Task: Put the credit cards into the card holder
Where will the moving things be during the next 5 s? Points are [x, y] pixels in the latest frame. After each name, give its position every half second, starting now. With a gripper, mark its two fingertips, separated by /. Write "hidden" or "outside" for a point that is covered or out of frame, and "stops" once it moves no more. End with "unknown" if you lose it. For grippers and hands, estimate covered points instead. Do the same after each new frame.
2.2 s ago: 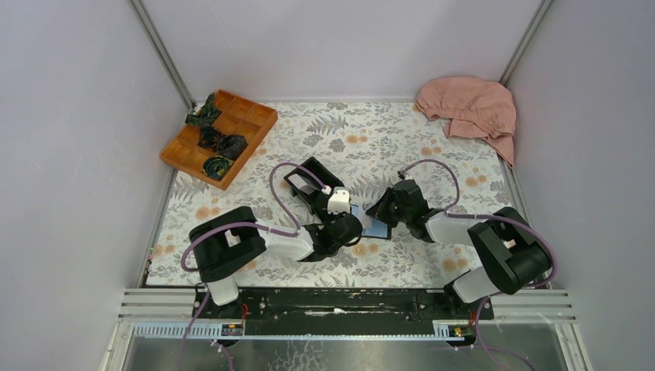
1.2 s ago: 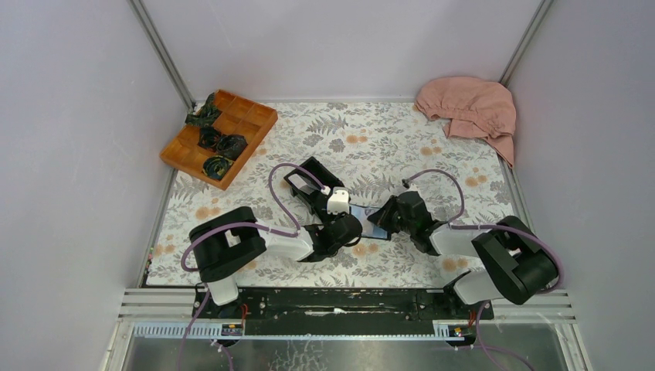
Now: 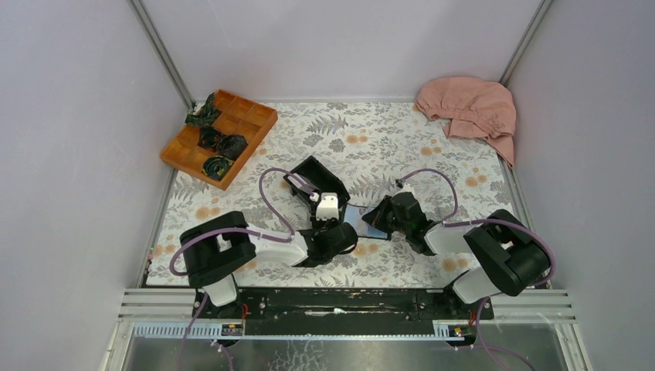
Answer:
black card holder with blue sleeves: [365, 220] [367, 221] [368, 222] [369, 222] [381, 228] [389, 231] [386, 228] stops
pale grey credit card: [359, 218] [359, 219] [359, 220] [359, 220] [369, 227] [376, 231] [374, 228] stops
robot's left gripper: [325, 225]/[334, 225] [329, 221]/[336, 221] [332, 221]/[338, 221] [334, 221]/[340, 222] [336, 221]/[341, 222] [341, 226]/[345, 227] [347, 233]/[351, 234] [350, 233]/[354, 234] stops
robot's right gripper: [365, 219]/[365, 219] [364, 219]/[364, 219] [356, 217]/[364, 219] [360, 218]/[369, 221] [369, 222]/[378, 224] [377, 226]/[387, 228] [371, 213]/[383, 214] [383, 213]/[385, 213] [387, 219]/[387, 219] [384, 220]/[384, 220] [380, 221]/[380, 221]

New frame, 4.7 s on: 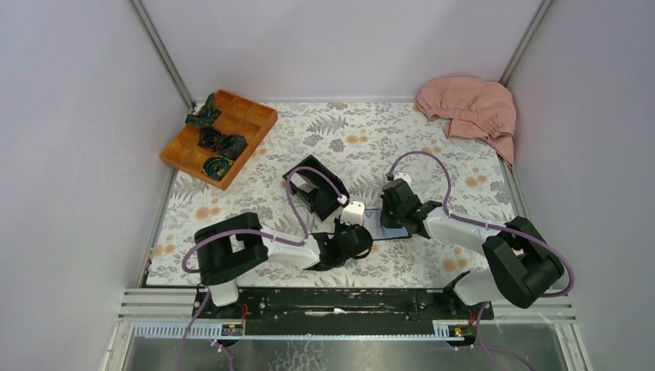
robot's left gripper: [353, 232]/[357, 233] [352, 232]/[357, 233] [347, 233]/[355, 235] [326, 223]/[345, 226] [297, 208]/[326, 207] [277, 200]/[304, 196] [273, 200]/[298, 192] [269, 201]/[294, 193] stops
robot's right gripper: [382, 220]/[382, 220] [380, 221]/[380, 221] [380, 219]/[383, 219] [367, 190]/[375, 189] [329, 149]/[349, 141] [307, 145]/[329, 132] [297, 167]/[311, 157] [301, 177]/[313, 169] [310, 187]/[321, 179] [313, 189]/[322, 182] [308, 186]/[316, 178]

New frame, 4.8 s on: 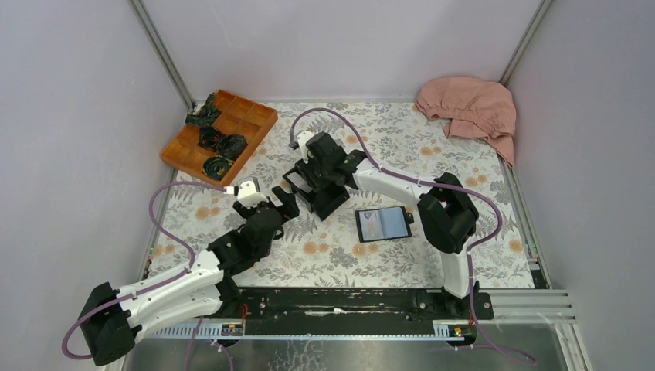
white credit card: [302, 182] [302, 182] [302, 182] [302, 182] [302, 182] [303, 181] [307, 178] [320, 180] [335, 186] [344, 207] [343, 210]
robot's left gripper: [267, 203]/[292, 194] [267, 203]/[292, 194] [266, 204]/[291, 195] [266, 204]/[290, 196] [266, 204]/[291, 196] [266, 205]/[291, 196] [266, 205]/[291, 196] [272, 197]/[296, 189] [291, 184]/[308, 169] [313, 205]/[324, 187] [326, 216]/[334, 197]
robot's right gripper: [309, 184]/[317, 176] [307, 188]/[314, 181] [306, 184]/[311, 178] [310, 185]/[312, 182] [311, 181]/[311, 181] [314, 178]/[314, 178] [318, 172]/[318, 172] [330, 168]/[330, 168] [349, 195]/[349, 195] [353, 216]/[353, 216] [350, 223]/[350, 223]

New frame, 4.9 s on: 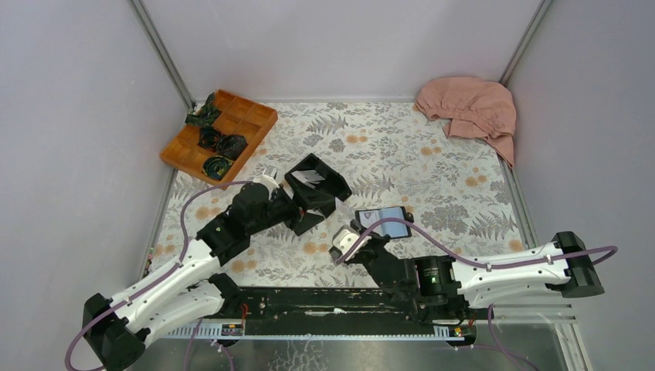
white credit card: [344, 209] [338, 216] [336, 219] [335, 218] [333, 211] [337, 214] [349, 218] [364, 216] [369, 219] [372, 221] [374, 223]
robot's left gripper: [325, 216]/[333, 198] [331, 216]/[337, 199] [335, 217]/[338, 208] [335, 214]/[335, 212] [335, 212]/[335, 212] [326, 211]/[326, 211] [348, 217]/[348, 217] [363, 211]/[363, 211] [366, 217]/[366, 217] [372, 217]/[372, 217] [373, 217]/[373, 217]
robot's right gripper: [352, 220]/[352, 220] [345, 229]/[345, 229] [343, 230]/[343, 230] [343, 233]/[343, 233] [345, 238]/[358, 222] [370, 217]/[391, 208] [407, 187]/[408, 187] [401, 204]/[401, 204] [401, 211]/[401, 211] stops

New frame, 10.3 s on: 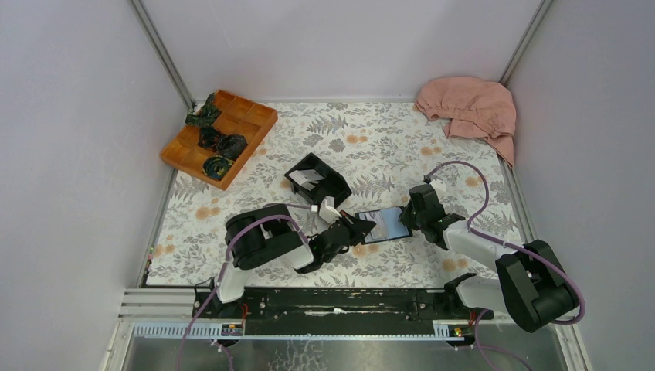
white credit card: [378, 224] [378, 224] [380, 224] [382, 224] [387, 224] stops
robot's left gripper: [373, 219]/[373, 219] [373, 220]/[373, 220] [375, 219]/[375, 219] [377, 219]/[377, 219] [383, 218]/[383, 218] [380, 223]/[387, 220] [374, 224]/[383, 221] [377, 224]/[377, 224] [383, 223]/[383, 223] [383, 224]/[391, 223] [363, 227]/[373, 225]

